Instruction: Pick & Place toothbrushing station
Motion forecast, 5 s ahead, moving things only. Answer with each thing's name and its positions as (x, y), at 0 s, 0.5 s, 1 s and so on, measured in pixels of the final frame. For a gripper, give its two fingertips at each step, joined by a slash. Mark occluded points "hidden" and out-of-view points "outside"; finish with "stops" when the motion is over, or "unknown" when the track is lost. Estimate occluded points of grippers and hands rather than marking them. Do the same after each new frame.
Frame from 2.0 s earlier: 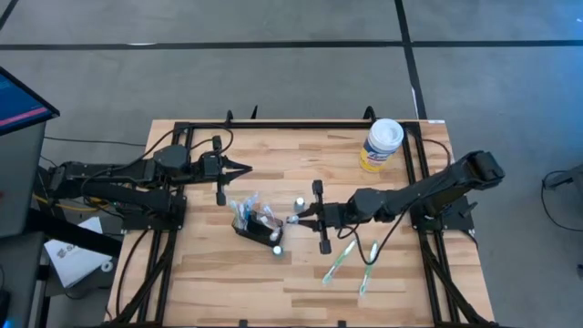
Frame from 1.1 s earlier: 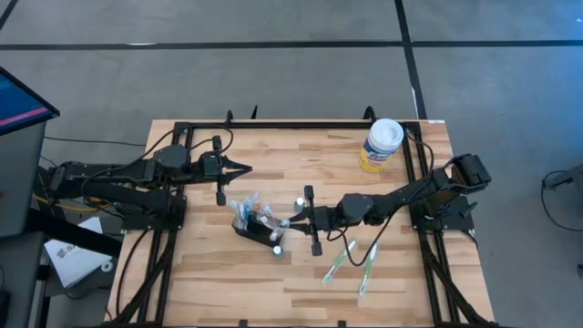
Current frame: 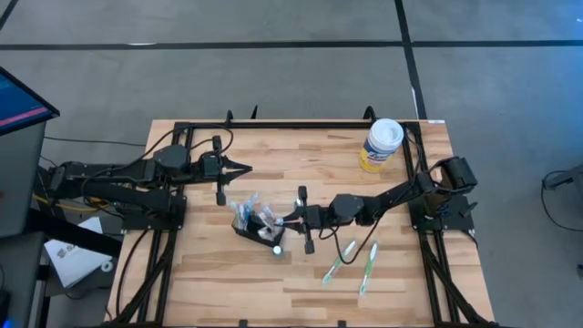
robot's right gripper: (274, 223)/(274, 223) (274, 226)/(274, 226) (273, 226)/(273, 226) (269, 224)/(269, 224) (270, 227)/(270, 226) (270, 229)/(270, 228) (271, 229)/(271, 225) (272, 230)/(272, 224) (279, 226)/(279, 219) (283, 218)/(282, 211) (299, 206)/(300, 200)

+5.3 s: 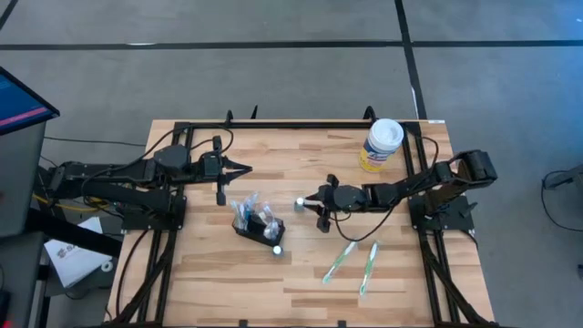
robot's left gripper: (253, 168)/(253, 169) (253, 168)/(253, 169) (253, 168)/(253, 169) (253, 168)/(253, 169) (253, 168)/(253, 169) (253, 168)/(253, 169) (253, 168)/(253, 169) (253, 168)/(253, 169) (258, 171)/(258, 172) (265, 177)/(265, 178) (285, 176)/(284, 187)
robot's right gripper: (304, 205)/(306, 199) (307, 205)/(309, 200) (306, 209)/(307, 204) (302, 207)/(305, 201) (300, 209)/(304, 200) (290, 211)/(292, 205) (292, 209)/(293, 206) (292, 207)/(293, 204) (296, 197)/(297, 194) (294, 190)/(295, 187) (295, 190)/(295, 187)

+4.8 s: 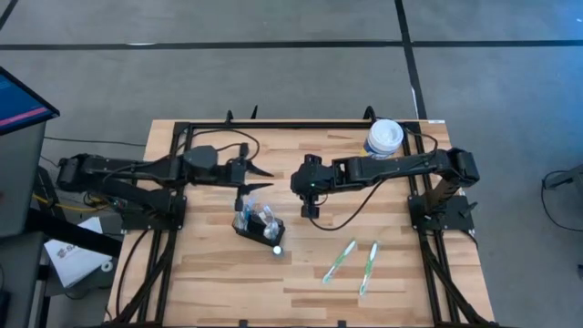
teal toothpaste tube with white cap: hidden hidden hidden hidden hidden hidden hidden hidden (292, 190) (281, 186) (263, 189)
robot's left gripper: (274, 176)/(273, 183) (292, 178)/(290, 191) (302, 180)/(300, 196) (299, 181)/(297, 194) (298, 181)/(297, 194) (299, 184)/(297, 197) (298, 187)/(298, 192) (298, 188)/(297, 193) (293, 188)/(292, 193) (282, 183)/(281, 189) (259, 179)/(258, 185)

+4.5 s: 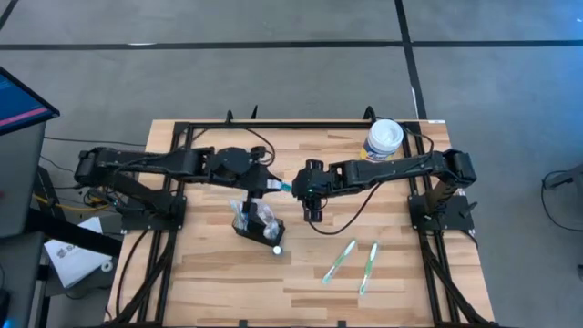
teal toothpaste tube with white cap: (280, 186) (262, 189) (248, 193) (248, 205) (250, 215) hidden hidden hidden hidden hidden hidden
robot's left gripper: (281, 183)/(280, 189) (257, 180)/(257, 186) (247, 188)/(246, 194) (250, 201)/(249, 207) (252, 209)/(250, 215) (251, 218)/(249, 224) (250, 222)/(247, 227) (252, 224)/(248, 228) stops

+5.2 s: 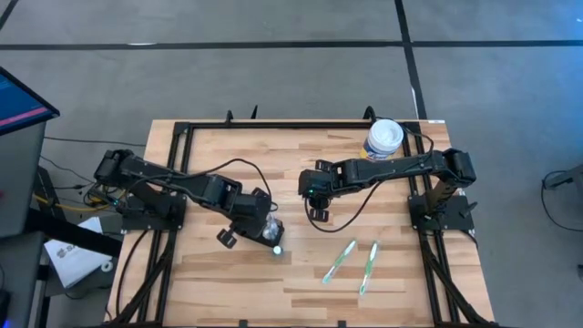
robot's left gripper: (257, 224)/(253, 228) (258, 227)/(254, 231) (259, 226)/(256, 230) (260, 227)/(255, 234) (260, 226)/(255, 232) (260, 221)/(255, 228) (255, 211)/(251, 219) (249, 209)/(246, 218) (246, 220)/(242, 228) stops
robot's right gripper: (310, 198)/(311, 190) (312, 198)/(313, 191) (312, 198)/(313, 191) (312, 198)/(313, 191) (312, 198)/(314, 191) (313, 198)/(314, 191) (313, 198)/(314, 191) (305, 210)/(305, 202) (305, 235)/(304, 227) (296, 249)/(294, 241) (291, 255)/(290, 248)

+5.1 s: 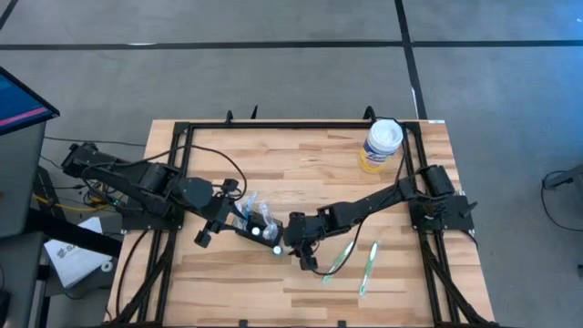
teal toothpaste tube with white cap: (278, 251) (278, 251) (278, 251) (277, 251) (278, 250) (283, 249) (289, 246) (293, 235) (292, 227) (292, 224) (292, 220)
robot's left gripper: (246, 220)/(241, 229) (246, 220)/(241, 229) (246, 220)/(241, 229) (246, 220)/(242, 229) (246, 220)/(242, 229) (246, 220)/(242, 229) (246, 220)/(242, 229) (256, 217)/(253, 226) (278, 204)/(276, 213) (292, 211)/(289, 221) (295, 214)/(292, 227)
robot's right gripper: (289, 255)/(288, 247) (286, 258)/(284, 246) (282, 260)/(280, 249) (279, 261)/(277, 251) (279, 258)/(278, 255) (284, 257)/(284, 255) (290, 253)/(289, 250) (291, 243)/(290, 240) (290, 233)/(289, 229) (290, 227)/(290, 224) (290, 225)/(290, 222)

